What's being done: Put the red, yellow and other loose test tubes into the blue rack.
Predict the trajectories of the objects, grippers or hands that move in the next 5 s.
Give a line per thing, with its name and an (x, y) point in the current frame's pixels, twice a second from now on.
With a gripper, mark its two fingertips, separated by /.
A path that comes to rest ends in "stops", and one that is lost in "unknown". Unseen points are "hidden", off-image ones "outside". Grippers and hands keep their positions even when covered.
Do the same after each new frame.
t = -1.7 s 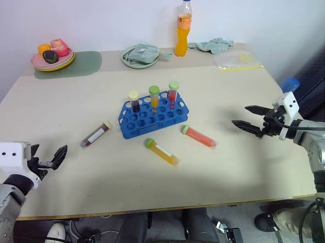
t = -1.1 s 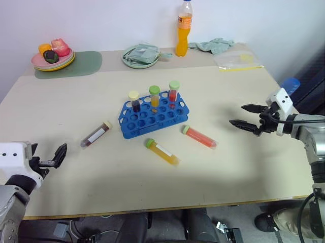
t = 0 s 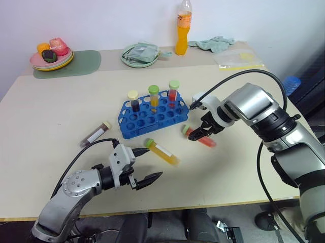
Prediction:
red test tube with pale green cap: (200, 137) (192, 116) (185, 95) (180, 93) (180, 98) (179, 101) (180, 105) stops
yellow test tube with green cap: (162, 152) (162, 152) (162, 152) (162, 152) (162, 152) (162, 152) (162, 152) (162, 152) (159, 154) (155, 160) (151, 167)
left gripper: (150, 149)/(163, 172) (141, 139)/(156, 158) (132, 129)/(149, 143) (131, 123)/(149, 135) (133, 122)/(152, 134) (129, 125)/(147, 137) (117, 133)/(133, 147) (115, 149)/(128, 167) (121, 158)/(132, 178) (123, 155)/(134, 173) (124, 151)/(137, 169)
right gripper: (188, 138)/(195, 132) (184, 115)/(192, 110) (179, 93)/(188, 87) (175, 90)/(185, 88) (175, 94)/(185, 93) (178, 99)/(192, 94) (176, 122)/(190, 110) (155, 151)/(164, 139) (148, 153)/(154, 146) (154, 147)/(159, 142) (160, 141)/(164, 138)

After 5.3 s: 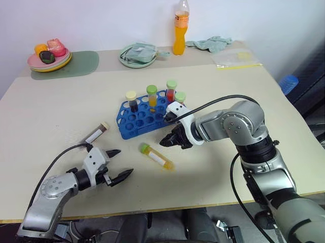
yellow test tube with green cap: (157, 157) (163, 150) (162, 141) (154, 121) (156, 102) (158, 100) (158, 104) (158, 107) (159, 111) stops
dark brown test tube with cream cap: (95, 135) (95, 135) (95, 135) (95, 135) (95, 135) (95, 135) (95, 135) (95, 135) (95, 135) (92, 136) (111, 123)
left gripper: (121, 151)/(134, 169) (114, 152)/(126, 171) (116, 153)/(129, 171) (116, 150)/(130, 168) (122, 134)/(138, 148) (124, 134)/(140, 148) (125, 135)/(141, 149) (125, 131)/(142, 145) (97, 119)/(116, 129) (98, 132)/(102, 136) (112, 117)/(120, 121)
right gripper: (159, 144)/(162, 141) (152, 150)/(162, 139) (150, 141)/(158, 134) (147, 121)/(155, 112) (149, 97)/(160, 93) (152, 95)/(164, 93) (152, 100)/(163, 97) (149, 101)/(162, 95) (146, 87)/(164, 74) (164, 140)/(168, 118) (166, 141)/(172, 122)

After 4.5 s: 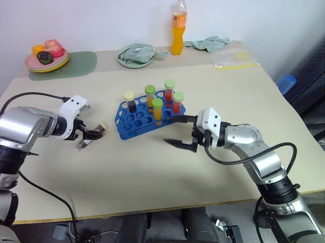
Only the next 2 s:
dark brown test tube with cream cap: (92, 136) (111, 123) (130, 111) (147, 110) (146, 110)
left gripper: (98, 132)/(102, 136) (112, 117)/(120, 121) (126, 103)/(138, 107) (141, 101)/(154, 105) (140, 102)/(153, 106)
right gripper: (164, 140)/(168, 118) (166, 141)/(172, 122) (168, 143)/(175, 125) (168, 141)/(177, 125) (169, 141)/(178, 125)

